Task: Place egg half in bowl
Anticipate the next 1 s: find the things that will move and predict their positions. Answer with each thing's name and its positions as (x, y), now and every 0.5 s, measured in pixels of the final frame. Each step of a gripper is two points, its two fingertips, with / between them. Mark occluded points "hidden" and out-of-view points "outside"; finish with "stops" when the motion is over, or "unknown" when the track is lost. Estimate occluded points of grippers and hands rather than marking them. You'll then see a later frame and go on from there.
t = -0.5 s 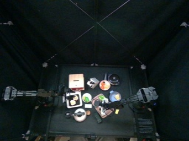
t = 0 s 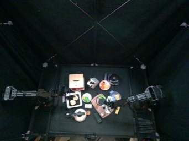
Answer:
right gripper: (106, 113)/(107, 104) (111, 106)/(114, 97) (113, 103)/(117, 94)

